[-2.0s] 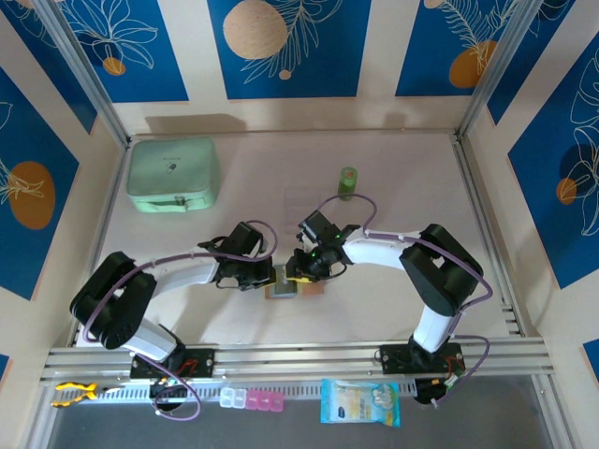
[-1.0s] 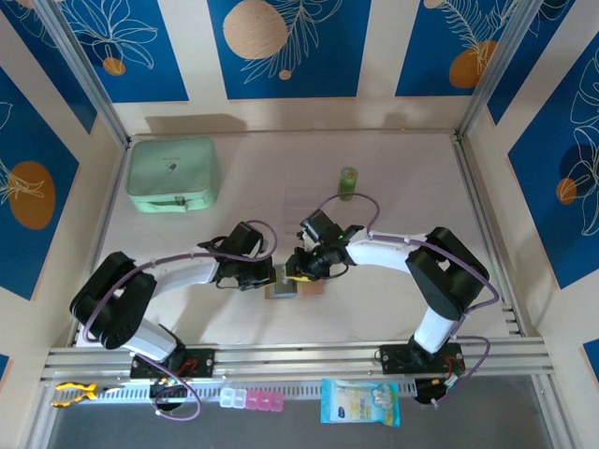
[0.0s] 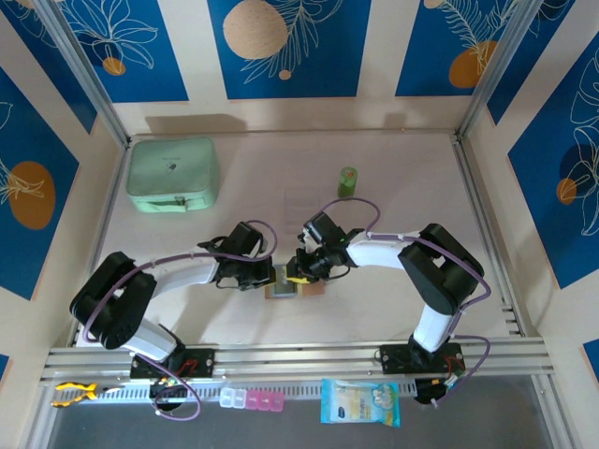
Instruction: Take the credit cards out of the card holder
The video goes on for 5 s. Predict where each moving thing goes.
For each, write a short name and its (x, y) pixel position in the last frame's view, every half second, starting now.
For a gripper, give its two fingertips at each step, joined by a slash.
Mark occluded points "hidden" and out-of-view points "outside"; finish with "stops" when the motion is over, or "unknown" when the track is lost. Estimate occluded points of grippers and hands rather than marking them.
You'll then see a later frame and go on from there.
black credit card: (285, 280) (290, 280) (291, 279) (291, 279) (291, 279) (292, 278) (298, 274) (308, 255) (306, 223) (305, 211) (304, 220)
robot's left gripper: (274, 281)/(274, 281) (274, 281)/(274, 281) (273, 278)/(274, 278) (281, 279)/(281, 279) (281, 282)/(281, 282) (281, 282)/(281, 282) (280, 282)/(280, 282) (274, 264)/(274, 264) (254, 251)/(255, 250) (249, 247)/(250, 247) (247, 248)/(249, 247)
robot's right gripper: (289, 277)/(294, 279) (293, 276)/(299, 278) (296, 271)/(303, 272) (298, 274)/(305, 276) (299, 276)/(304, 279) (296, 275)/(299, 277) (306, 273)/(307, 273) (315, 249)/(315, 249) (316, 217)/(316, 217) (307, 207)/(307, 207) (308, 220)/(308, 220)

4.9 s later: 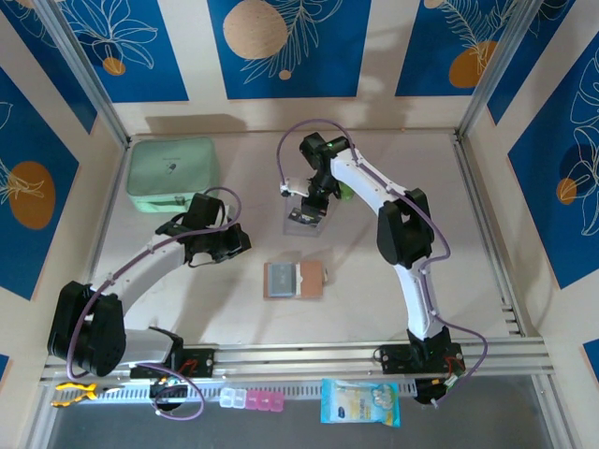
robot's left gripper: (248, 247)/(249, 246) (247, 249)/(248, 248) (247, 248)/(249, 247) (249, 248)/(251, 247) (251, 250)/(252, 249) (250, 251)/(252, 250) (250, 251)/(252, 250) (250, 251)/(252, 250) (254, 254)/(256, 253) (270, 267)/(270, 267) (265, 283)/(265, 283)
robot's right gripper: (308, 216)/(308, 215) (309, 227)/(309, 224) (310, 210)/(311, 208) (308, 220)/(309, 220) (319, 242)/(319, 242) (321, 233)/(321, 233) (310, 215)/(311, 215) (306, 217)/(306, 217) (306, 214)/(306, 214) (300, 246)/(302, 246) (281, 271)/(293, 272)

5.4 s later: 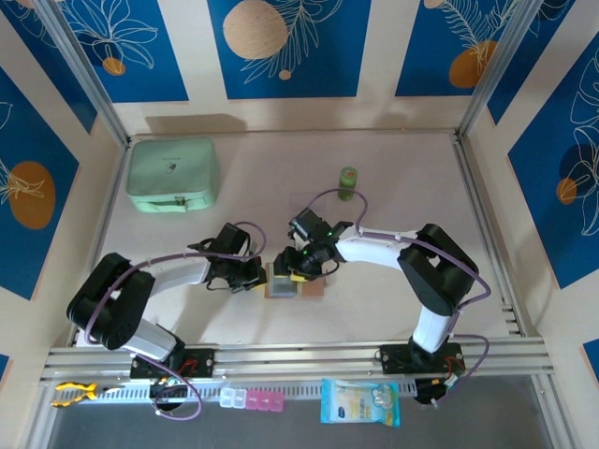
robot's left gripper: (265, 283)/(266, 283) (265, 283)/(266, 283) (263, 282)/(263, 282) (275, 274)/(278, 272) (281, 278)/(285, 276) (289, 270)/(293, 268) (303, 267)/(312, 264) (307, 268)/(316, 264) (288, 267)/(294, 264) (272, 276)/(275, 275) (270, 278)/(272, 277)
robot's right gripper: (278, 274)/(293, 277) (282, 276)/(296, 279) (288, 277)/(300, 280) (292, 278)/(301, 280) (293, 279)/(301, 281) (301, 269)/(309, 271) (320, 265)/(328, 268) (321, 266)/(330, 269) (306, 269)/(313, 271) (292, 274)/(298, 276) (289, 275)/(295, 277)

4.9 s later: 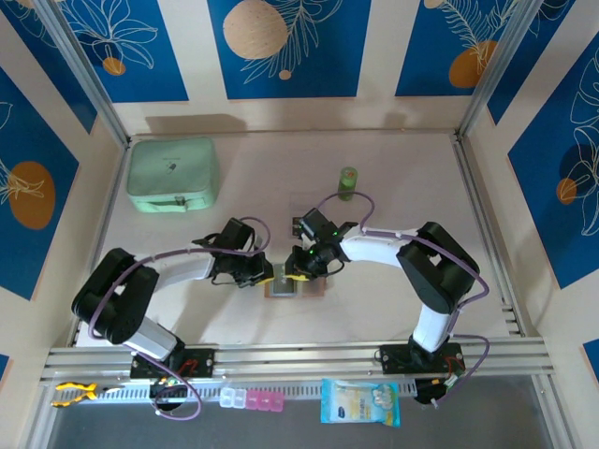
black credit card: (284, 279) (285, 279) (288, 279) (288, 279) (289, 279) (291, 279) (291, 279) (291, 279) (291, 279) (292, 278) (298, 277)
robot's left gripper: (270, 278)/(272, 277) (270, 278)/(271, 278) (270, 278)/(271, 277) (277, 275)/(277, 275) (276, 278)/(276, 278) (276, 278)/(276, 278) (282, 277)/(282, 276) stops

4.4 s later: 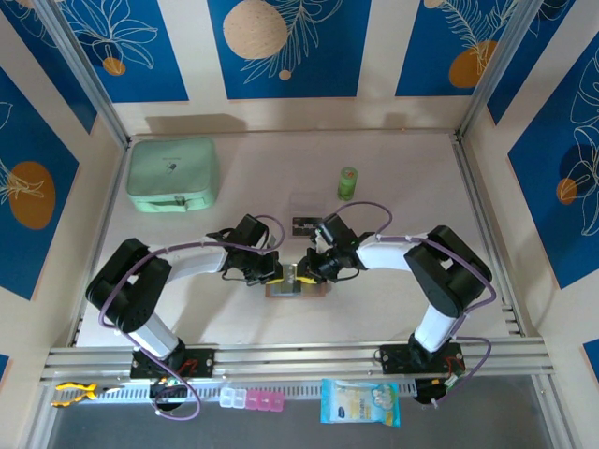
black credit card: (291, 279) (296, 277) (302, 276) (308, 271) (315, 248) (317, 229) (313, 225) (308, 223) stops
robot's left gripper: (282, 279)/(282, 279) (281, 279)/(282, 279) (281, 280)/(281, 279) (281, 279)/(281, 279) (280, 280)/(280, 280) (278, 272)/(279, 272) (262, 269)/(263, 269) (261, 270)/(262, 269) (264, 274)/(265, 274) (266, 280)/(266, 280) (267, 285)/(267, 284)
robot's right gripper: (298, 277)/(301, 278) (297, 273)/(299, 274) (303, 271)/(305, 272) (314, 268)/(316, 269) (321, 243)/(323, 243) (319, 219)/(319, 219) (312, 209)/(313, 209) (313, 216)/(313, 213) (302, 223)/(304, 219) (297, 247)/(301, 246) (286, 267)/(297, 268)

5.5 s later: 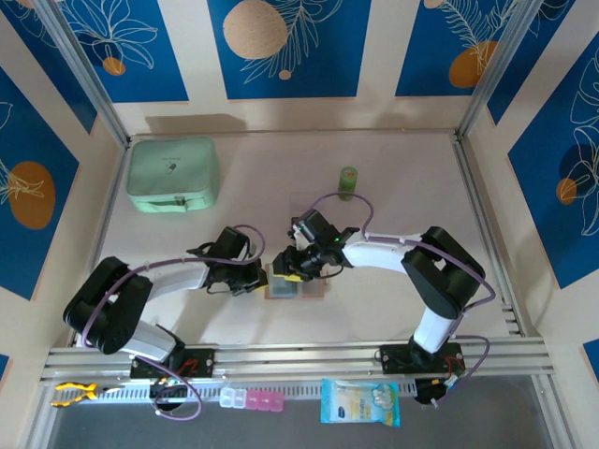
robot's left gripper: (266, 285)/(267, 285) (266, 285)/(267, 285) (264, 285)/(265, 284) (266, 279)/(271, 277) (278, 281)/(282, 280) (285, 274)/(288, 273) (297, 272)/(304, 270) (309, 275)/(318, 273) (305, 273)/(313, 270) (280, 269)/(286, 267) (273, 276)/(274, 276)
robot's right gripper: (275, 273)/(286, 276) (279, 277)/(291, 280) (286, 278)/(297, 281) (290, 280)/(300, 282) (290, 280)/(300, 282) (295, 278)/(305, 281) (309, 263)/(319, 267) (329, 266)/(339, 270) (326, 270)/(336, 274) (301, 265)/(311, 268) (286, 272)/(295, 274)

